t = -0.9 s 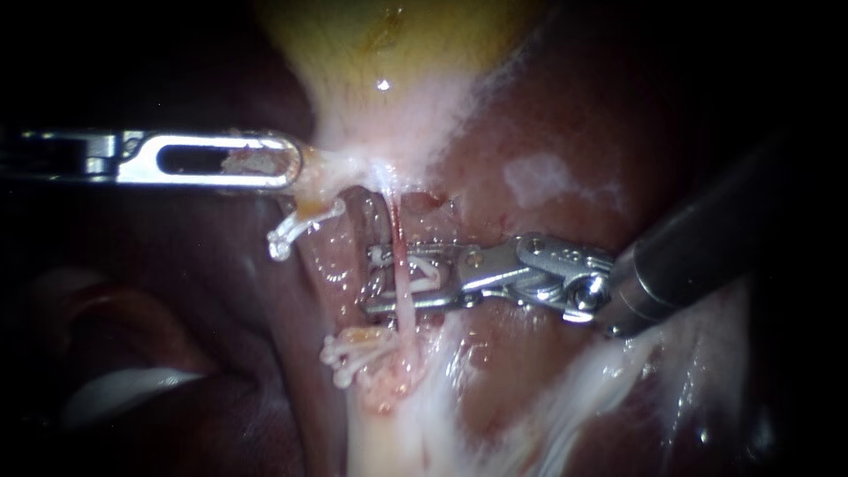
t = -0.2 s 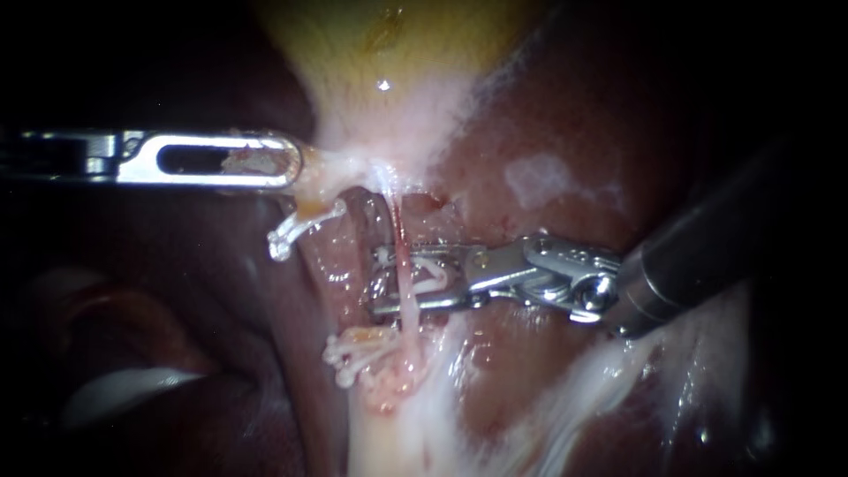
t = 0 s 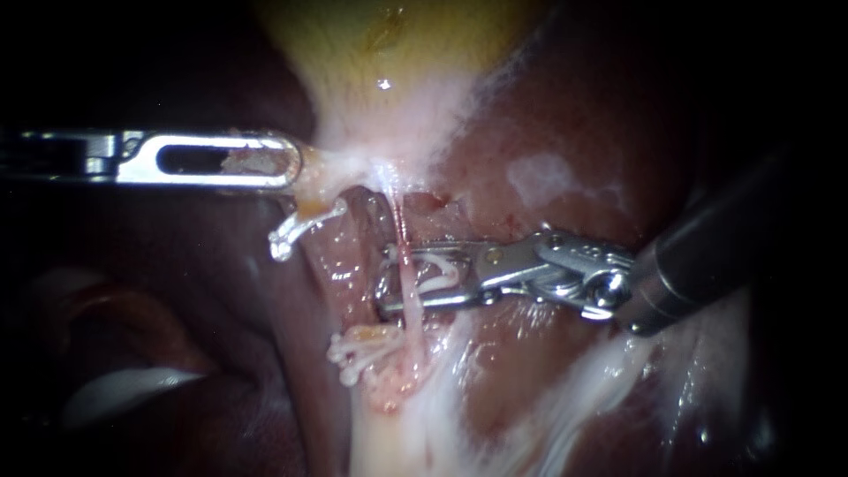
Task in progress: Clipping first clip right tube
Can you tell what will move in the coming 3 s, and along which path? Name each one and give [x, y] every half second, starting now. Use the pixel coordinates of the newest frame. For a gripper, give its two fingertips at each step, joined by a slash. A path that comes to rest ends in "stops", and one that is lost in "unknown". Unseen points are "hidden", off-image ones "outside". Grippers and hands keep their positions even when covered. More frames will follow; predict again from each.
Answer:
white surgical clip: [423, 273] [457, 270] [436, 281] [409, 298] [390, 328] [373, 344] [364, 339]
thin pink tube: [408, 274] [404, 271] [403, 270] [400, 270] [390, 272] [381, 273] [380, 273]
right gripper: [388, 249]/[383, 310] [421, 243]/[417, 309] [400, 251]/[396, 321] [370, 270]/[370, 338] [343, 305]/[357, 369] [325, 323]/[341, 383] [317, 328]/[324, 361]

